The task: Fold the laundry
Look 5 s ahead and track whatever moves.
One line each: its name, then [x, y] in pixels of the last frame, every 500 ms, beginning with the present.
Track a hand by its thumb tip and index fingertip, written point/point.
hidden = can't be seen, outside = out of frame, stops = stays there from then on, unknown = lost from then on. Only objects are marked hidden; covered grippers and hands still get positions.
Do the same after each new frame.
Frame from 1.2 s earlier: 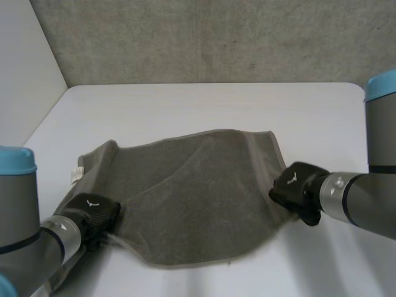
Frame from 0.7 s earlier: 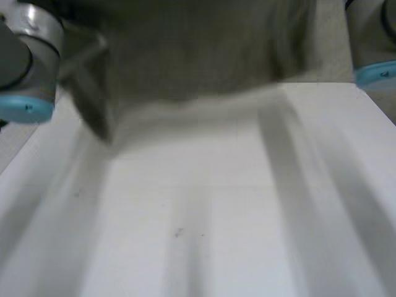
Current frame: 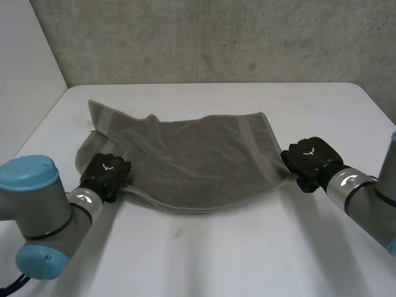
gray towel: [184, 158] [186, 165] [188, 172] [200, 186] [204, 172] [202, 173] [199, 174] [193, 173] stops
left five-fingered robot hand: [118, 194]/[128, 168] [96, 201]/[107, 174] [74, 209]/[85, 181] [74, 204]/[88, 180] [94, 149]/[105, 129] [98, 161]/[116, 124] [92, 168]/[108, 126] [78, 165]/[87, 123] [79, 162]/[88, 120] [86, 161]/[95, 120] [68, 153]/[73, 111]
right five-fingered robot hand: [298, 181]/[284, 158] [313, 193]/[298, 170] [327, 204]/[311, 181] [342, 197]/[322, 175] [308, 143]/[296, 122] [318, 154]/[299, 115] [314, 189]/[293, 141] [313, 207]/[294, 158] [316, 208]/[298, 159] [313, 207]/[296, 166] [311, 198]/[301, 173]

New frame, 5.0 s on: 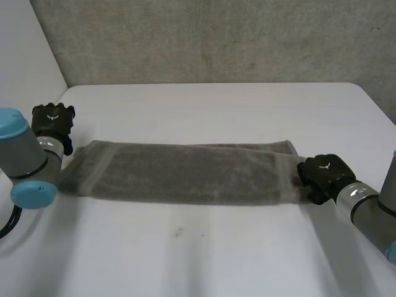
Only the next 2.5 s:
gray towel: [191, 173] [192, 176] [194, 179] [196, 182] [198, 181] [193, 182]
left five-fingered robot hand: [68, 153]/[73, 111] [80, 149]/[85, 102] [91, 146]/[97, 93] [103, 142]/[110, 84] [158, 193]/[172, 140] [144, 179]/[155, 125]
right five-fingered robot hand: [311, 198]/[301, 173] [272, 192]/[254, 159] [232, 186]/[208, 144] [193, 179]/[161, 129] [257, 205]/[242, 178] [218, 170]/[197, 135]

